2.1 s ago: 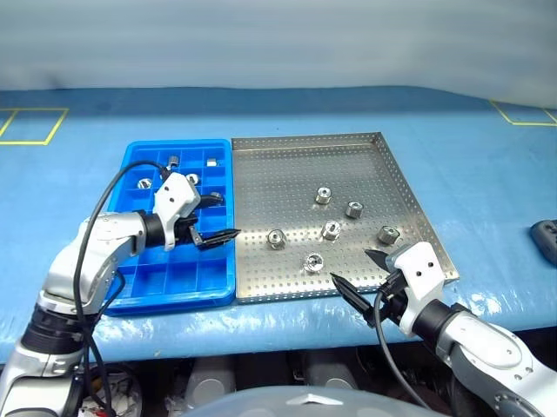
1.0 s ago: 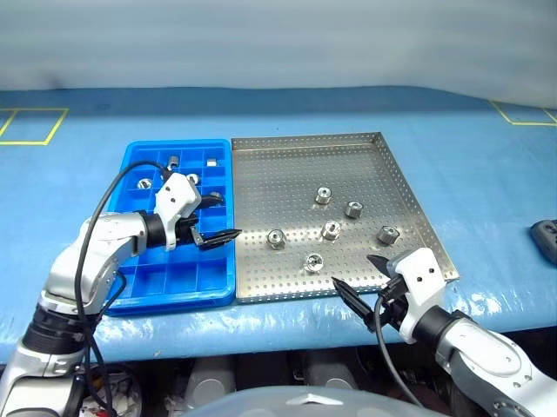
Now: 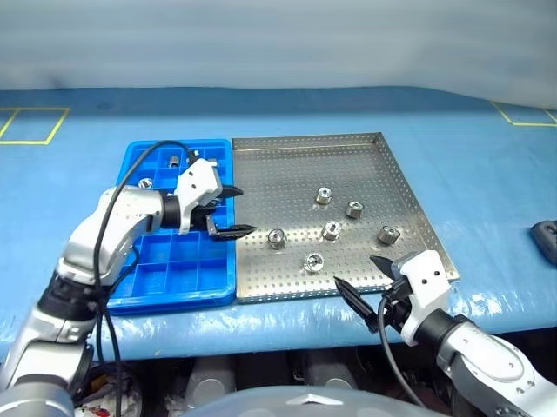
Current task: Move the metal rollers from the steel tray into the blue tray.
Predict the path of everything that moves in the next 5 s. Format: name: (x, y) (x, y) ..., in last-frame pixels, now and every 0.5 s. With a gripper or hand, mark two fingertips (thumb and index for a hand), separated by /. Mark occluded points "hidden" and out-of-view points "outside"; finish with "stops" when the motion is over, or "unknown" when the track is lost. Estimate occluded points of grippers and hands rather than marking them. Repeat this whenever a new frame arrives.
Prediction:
metal roller: (277, 238) (275, 239) (273, 238) (272, 238) (268, 237) (230, 183) (172, 183) (148, 201) (140, 213) (133, 224) (118, 236)
metal roller: (314, 262) (312, 262) (311, 262) (309, 261) (307, 259) (313, 261) (322, 263) (324, 263) (320, 262) (315, 261) (303, 259)
metal roller: (332, 230) (329, 229) (328, 229) (327, 229) (325, 228) (331, 230) hidden hidden hidden (332, 230) (320, 227)
metal roller: (324, 195) (322, 195) (319, 195) (318, 194) (316, 194) (323, 196) (335, 198) (337, 199) (331, 197) (325, 196) (311, 194)
metal roller: (354, 209) (352, 209) (351, 208) (349, 207) (347, 207) (354, 209) hidden hidden hidden (355, 210) (342, 206)
metal roller: (389, 235) (387, 234) (385, 233) (383, 233) (381, 231) hidden (406, 246) (402, 244) (397, 240) (391, 236) (375, 228)
left gripper: (244, 192)/(258, 228) (274, 204)/(274, 240) (284, 219)/(274, 254) (280, 229)/(270, 257) (276, 235)/(267, 250) (237, 178)/(240, 192) (176, 176)/(184, 188) (184, 189)/(194, 205) (233, 191)/(244, 215) (282, 193)/(295, 226) (308, 225)/(311, 261)
right gripper: (333, 276)/(370, 256) (332, 272)/(369, 254) (331, 270)/(370, 254) (333, 268)/(373, 252) (333, 266)/(373, 249) (319, 257)/(355, 235) (295, 252)/(326, 224) (294, 256)/(324, 228) (310, 264)/(343, 240) (327, 271)/(363, 251) (338, 276)/(378, 261)

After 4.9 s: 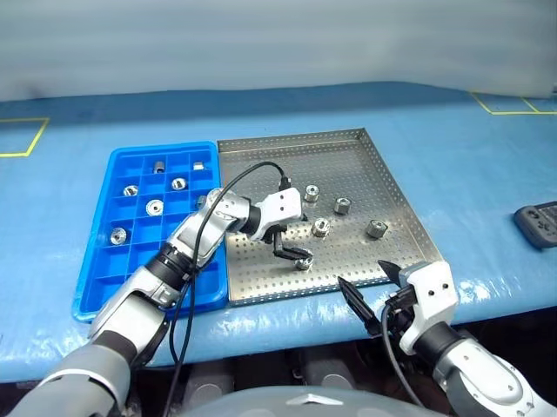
metal roller: (304, 260) (301, 258) (301, 256) (299, 230) (237, 191) (189, 204) (178, 222) (181, 232) (182, 238) (174, 247) (149, 261)
metal roller: (320, 228) (318, 227) (318, 227) (322, 227) (335, 233) hidden (361, 241) (360, 241) hidden (342, 235) (321, 227)
metal roller: (312, 194) (308, 193) (308, 193) (313, 194) (329, 197) (348, 202) (357, 206) (354, 204) (351, 203) (338, 200) (313, 193)
metal roller: (342, 206) (339, 204) (339, 204) (344, 206) (360, 211) (379, 220) (387, 224) (385, 223) (381, 221) (369, 216) (343, 206)
metal roller: (376, 228) (373, 227) (373, 227) (378, 229) (394, 238) (412, 250) (421, 255) (418, 254) (415, 252) hidden (376, 228)
left gripper: (308, 220)/(312, 256) (306, 245)/(304, 281) (311, 252)/(313, 274) (309, 220)/(311, 240) (240, 179)/(252, 193) (189, 191)/(206, 203) (176, 210)/(194, 219) (180, 215)/(199, 227) (183, 207)/(212, 229) (249, 174)/(275, 202) (310, 198)/(327, 230)
right gripper: (338, 276)/(378, 261) (339, 276)/(380, 261) (338, 272)/(379, 255) (330, 263)/(369, 243) (297, 253)/(329, 225) (263, 254)/(287, 219) (257, 259)/(280, 224) (262, 261)/(287, 227) (269, 258)/(295, 227) (301, 261)/(334, 236) (329, 270)/(369, 254)

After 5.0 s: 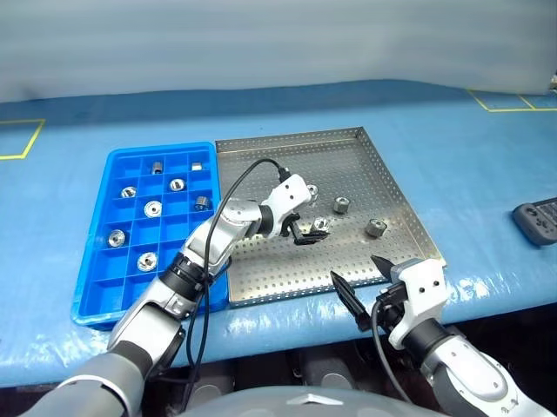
metal roller: (117, 238) (113, 241) (109, 244) (113, 242) hidden (181, 206) (183, 205) (181, 206) hidden (136, 228) (133, 229)
metal roller: (147, 262) (144, 265) (141, 266) (151, 260) (180, 244) (202, 234) (204, 233) (201, 234) (192, 238) (168, 250) (161, 254)
metal roller: (319, 227) (317, 227) (312, 227) (295, 206) (210, 201) (165, 234) (168, 238) (166, 245) (156, 259) (129, 278) (123, 283)
metal roller: (311, 193) (307, 191) (303, 190) hidden (346, 202) (371, 210) (373, 211) (371, 211) (360, 206) (332, 198) (325, 195)
metal roller: (341, 205) (338, 203) (335, 203) (338, 203) hidden (403, 231) (405, 233) (402, 232) (392, 226) (363, 212) hidden
metal roller: (376, 228) (372, 226) (369, 224) (380, 231) (411, 249) (436, 265) (438, 267) (436, 266) (425, 257) hidden hidden
left gripper: (313, 201)/(330, 233) (326, 212)/(341, 238) (318, 217)/(328, 235) (298, 196)/(313, 212) (211, 189)/(229, 203) (163, 223)/(185, 235) (165, 227)/(187, 238) (168, 227)/(193, 242) (201, 183)/(232, 205) (267, 184)/(299, 208) (285, 207)/(316, 230)
right gripper: (331, 271)/(371, 255) (333, 267)/(375, 252) (332, 264)/(374, 249) (310, 254)/(347, 231) (271, 248)/(297, 215) (253, 259)/(272, 222) (258, 261)/(279, 225) (266, 259)/(288, 225) (287, 244)/(317, 218) (328, 204)/(362, 192) (319, 190)/(350, 178)

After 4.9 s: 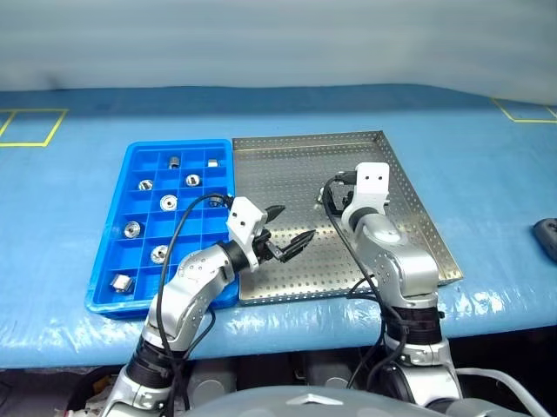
metal roller: (132, 229) (135, 227) (141, 225) (158, 217) (180, 207) (203, 198) (210, 195) (205, 197) stops
metal roller: (160, 255) (163, 253) (164, 252) hidden hidden (221, 228) (227, 226) (224, 228) stops
metal roller: (122, 283) (125, 281) (130, 278) (144, 267) (152, 261) (189, 235) (188, 236) (184, 238) stops
metal roller: (324, 195) (326, 195) (314, 192) (272, 175) (246, 175) (248, 198) (246, 205) (242, 206) hidden hidden hidden
metal roller: hidden hidden (365, 212) (381, 220) (404, 232) (430, 248) (438, 253) (434, 249) (431, 248) stops
metal roller: hidden (395, 236) (399, 239) (416, 250) (438, 266) (463, 287) (470, 293) (466, 289) (464, 288) stops
left gripper: (285, 207)/(316, 230) (282, 207)/(316, 229) (273, 208)/(308, 229) (236, 210)/(274, 226) (207, 217)/(248, 228) (202, 225)/(242, 237) (207, 225)/(247, 238) (212, 224)/(251, 237) (208, 226)/(247, 238) (206, 228)/(245, 242) (213, 229)/(250, 245)
right gripper: (322, 189)/(354, 176) (313, 191)/(340, 182) (304, 193)/(324, 185) (260, 179)/(279, 168) (235, 182)/(254, 169) (236, 205)/(257, 191) (241, 204)/(264, 186) (239, 193)/(265, 176) (217, 204)/(243, 186) (225, 204)/(245, 190) (253, 201)/(274, 188)

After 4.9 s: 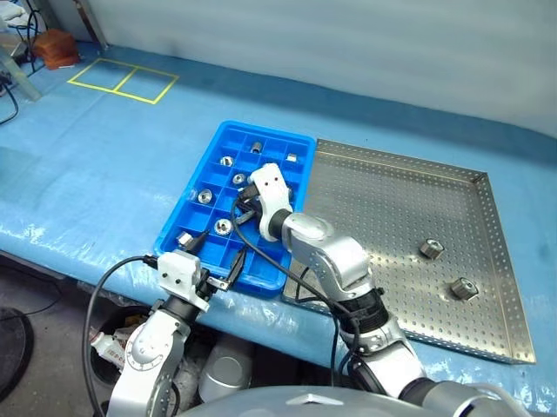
metal roller: (205, 196) (199, 197) (174, 205) (158, 211) (157, 211) (157, 212) (157, 211) (169, 206) (198, 197) (224, 189) (222, 190)
metal roller: (223, 227) (218, 226) (196, 232) (182, 237) (182, 238) (181, 238) (182, 237) hidden (229, 222) (239, 220) (239, 220)
metal roller: (184, 239) (180, 240) (159, 252) (145, 259) (144, 260) (144, 261) (144, 260) (154, 253) hidden (209, 231) hidden
metal roller: hidden (245, 206) (225, 210) (210, 212) (209, 213) (209, 214) (210, 213) (220, 210) (246, 206) (270, 204) (268, 204)
metal roller: (432, 248) (423, 242) hidden hidden hidden hidden (343, 188) (307, 183) (275, 198) (280, 222) (283, 229)
metal roller: (464, 288) (456, 279) hidden (416, 249) (415, 249) (414, 248) hidden (433, 262) (455, 280) (480, 303) (480, 303)
left gripper: (209, 230)/(246, 245) (231, 226)/(266, 247) (255, 224)/(287, 252) (283, 221)/(314, 254) (300, 224)/(331, 260) (305, 230)/(334, 268) (286, 210)/(320, 241) (247, 201)/(287, 224) (219, 206)/(260, 226) (215, 212)/(257, 233) (234, 212)/(272, 239)
right gripper: (237, 202)/(256, 189) (319, 195)/(347, 184) (357, 198)/(389, 190) (356, 200)/(391, 195) (353, 202)/(389, 200) (353, 205)/(388, 204) (339, 195)/(363, 188) (296, 189)/(315, 176) (264, 205)/(283, 190) (271, 229)/(290, 213) (292, 207)/(321, 193)

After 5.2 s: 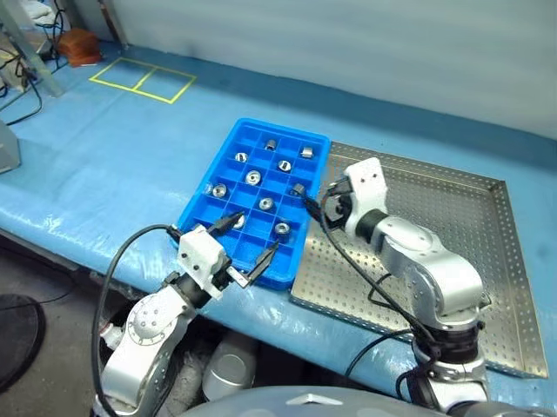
metal roller: (219, 190) (147, 216) (140, 221) (140, 221) (146, 218) (174, 204) (225, 188) (263, 184) (258, 184) (245, 187) (229, 189)
metal roller: (237, 221) (173, 242) (167, 246) (167, 246) (172, 244) (198, 232) (240, 219) (274, 216) (271, 216) hidden hidden
metal roller: hidden (135, 266) (130, 271) (130, 271) (134, 268) (158, 252) (204, 229) (238, 220) (233, 221) (222, 224) (208, 228)
metal roller: (265, 204) (201, 215) (195, 218) (195, 218) (200, 217) (225, 208) (271, 203) hidden (302, 205) (352, 209) (441, 215)
metal roller: (282, 230) (223, 236) (218, 238) (218, 238) hidden (245, 231) hidden hidden hidden hidden hidden
metal roller: (478, 301) hidden (398, 238) (395, 237) (353, 200) (294, 198) (264, 218) (274, 233) (281, 247) (270, 251) (257, 253)
left gripper: (244, 211)/(278, 242) (292, 215)/(321, 249) (301, 225)/(330, 260) (299, 225)/(328, 259) (271, 206)/(307, 232) (213, 206)/(254, 224) (190, 218)/(234, 234) (195, 217)/(238, 235) (206, 217)/(247, 236) (214, 216)/(255, 238) (219, 216)/(259, 239)
right gripper: (301, 195)/(334, 181) (374, 208)/(412, 204) (379, 222)/(415, 219) (382, 235)/(407, 230) (340, 204)/(362, 192) (281, 204)/(303, 188) (253, 227)/(274, 208) (265, 242)/(285, 222) (272, 252)/(293, 222) (271, 255)/(292, 224) (271, 257)/(291, 226)
human hand: outside outside outside outside outside outside outside outside (330, 196)/(325, 183) (360, 212)/(351, 196) (439, 229)/(424, 206)

